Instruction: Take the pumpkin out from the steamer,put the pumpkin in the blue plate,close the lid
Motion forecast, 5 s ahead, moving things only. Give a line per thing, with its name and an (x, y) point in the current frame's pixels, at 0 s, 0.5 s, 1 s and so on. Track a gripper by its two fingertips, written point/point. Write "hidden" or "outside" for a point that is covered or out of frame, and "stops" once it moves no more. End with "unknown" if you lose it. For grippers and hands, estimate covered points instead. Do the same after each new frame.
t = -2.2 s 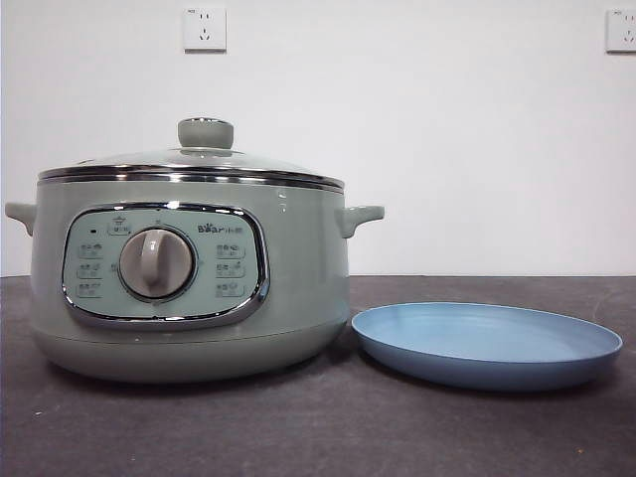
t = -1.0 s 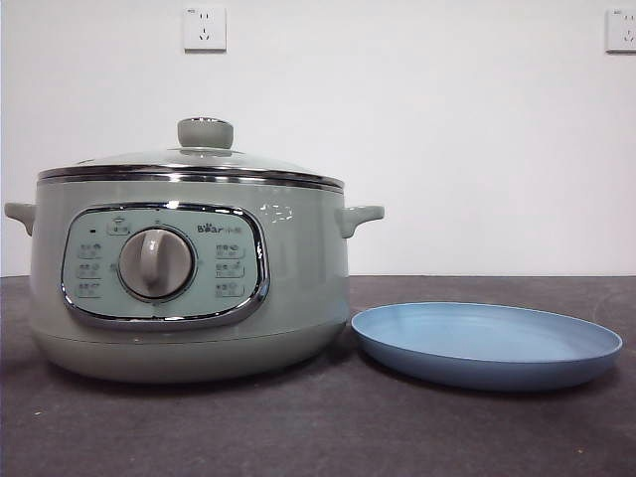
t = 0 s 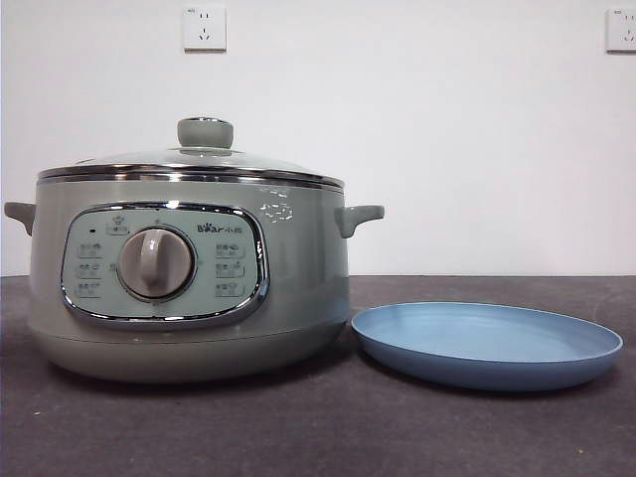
glass lid with knob: (194, 162) (194, 162) (194, 162) (194, 162) (194, 162) (187, 144) (139, 50) hidden hidden hidden (109, 2)
orange pumpkin: hidden hidden hidden hidden hidden hidden hidden hidden hidden (253, 126) (474, 91)
left gripper: outside outside outside (163, 85)/(231, 58) (185, 146)/(247, 134) (182, 123)/(227, 119) outside outside outside outside outside
right gripper: outside outside (537, 0)/(599, 30) (538, 0)/(600, 34) (540, 0)/(603, 38) (535, 0)/(597, 41) (460, 0)/(524, 43) (265, 46)/(347, 91) (187, 215)/(277, 234) (205, 157)/(293, 164) (430, 105)/(524, 86)

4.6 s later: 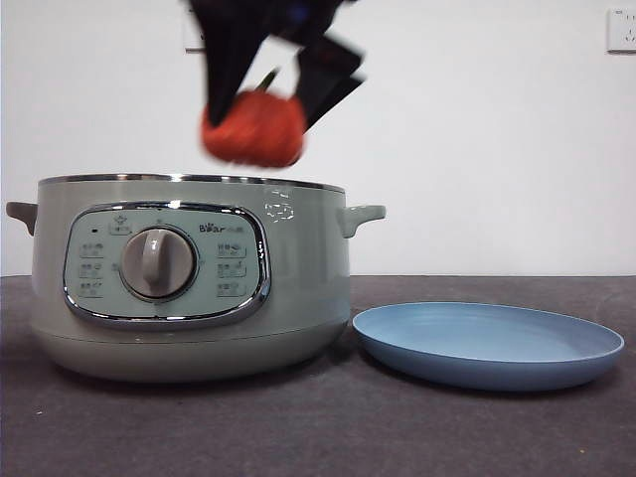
glass lid with knob: hidden (109, 2) (105, 4) (106, 6) (114, 30) (154, 106) (198, 163) stops
orange pumpkin: (253, 126) (538, 81) (505, 212) (491, 276) (484, 316) stops
left gripper: outside outside outside outside outside (148, 75)/(195, 78) (195, 146)/(239, 144) (166, 151)/(234, 149) outside (0, 30)/(12, 18) outside
right gripper: (213, 124)/(300, 130) (493, 100)/(588, 73) (458, 217)/(553, 209) (440, 287)/(539, 277) (434, 263)/(536, 261) (463, 83)/(565, 104) (505, 15)/(610, 43) (506, 16)/(610, 44) outside outside outside

